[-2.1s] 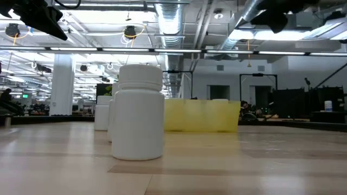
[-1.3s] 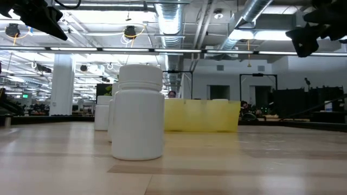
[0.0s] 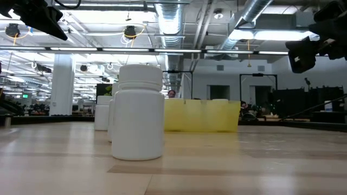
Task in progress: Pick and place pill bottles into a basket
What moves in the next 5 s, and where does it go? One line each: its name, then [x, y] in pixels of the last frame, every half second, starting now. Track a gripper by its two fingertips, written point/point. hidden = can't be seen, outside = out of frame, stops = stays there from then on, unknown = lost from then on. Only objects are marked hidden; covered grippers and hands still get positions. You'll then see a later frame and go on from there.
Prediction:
robot's left gripper: [66, 39]/[66, 39] [66, 39]/[66, 39] [66, 39]/[66, 39] [67, 36]/[67, 36] [80, 16]/[80, 16] [110, 7]/[110, 7] [126, 36]/[125, 30] [100, 60]/[94, 53] [105, 77]/[100, 73] [109, 92]/[105, 89] [110, 92]/[105, 90]

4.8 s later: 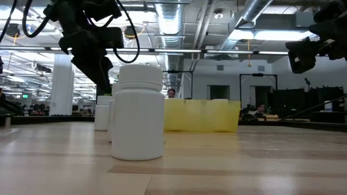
white pill bottle: [104, 113] [104, 113] [104, 113] [104, 113] [104, 113] [104, 113] [104, 113] [104, 113] [105, 113] [100, 112] [117, 88]
robot's left gripper: [110, 93]/[105, 90] [108, 93]/[103, 90] [108, 94]/[102, 92] [109, 98]/[100, 96] [111, 98]/[101, 97] [113, 95]/[104, 94] [114, 104]/[104, 103] [112, 107]/[103, 107] [110, 107]/[104, 107] [105, 105]/[98, 105] [108, 84]/[101, 83]

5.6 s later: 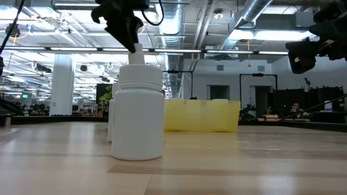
white pill bottle: [137, 58] [147, 76] hidden hidden hidden hidden hidden hidden hidden hidden hidden
robot's left gripper: [138, 53]/[134, 53] [148, 71]/[145, 71] [151, 80]/[149, 80] [148, 92]/[145, 91] [147, 99]/[144, 99] [148, 108]/[146, 109] [148, 109]/[145, 109] [145, 110]/[140, 111] [144, 106]/[137, 106] [142, 93]/[134, 92] [132, 47]/[126, 35]

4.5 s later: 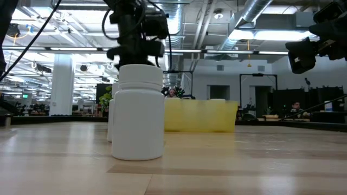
robot's left gripper: [142, 93]/[134, 92] [132, 47]/[126, 35] [126, 34]/[116, 24] [122, 59]/[109, 50] [130, 70]/[119, 62] [134, 72]/[125, 66] [139, 81]/[132, 78] [136, 85]/[130, 82] [137, 87]/[130, 85] [131, 96]/[125, 94] [129, 102]/[123, 100]

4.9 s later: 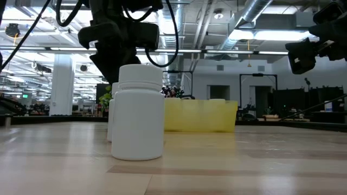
white pill bottle: hidden hidden hidden [116, 109] [124, 70] [149, 53] [154, 69] hidden hidden hidden hidden
robot's left gripper: [130, 100]/[123, 99] [129, 105]/[123, 103] [128, 104]/[124, 103] [124, 103]/[119, 101] [126, 67]/[119, 63] [151, 45]/[150, 43] [155, 66]/[155, 64] [157, 78]/[157, 77] [155, 91]/[154, 90] [154, 99]/[154, 98] [153, 103]/[153, 102]

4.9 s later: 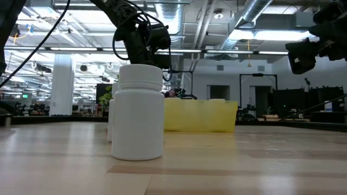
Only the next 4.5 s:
robot's left gripper: [153, 103]/[154, 102] [153, 104]/[153, 104] [152, 105]/[152, 104] [153, 104]/[153, 104] [154, 104]/[153, 104] [165, 98]/[163, 98] [170, 42]/[167, 40] [159, 27]/[155, 18] [152, 53]/[150, 43] [149, 64]/[145, 55]

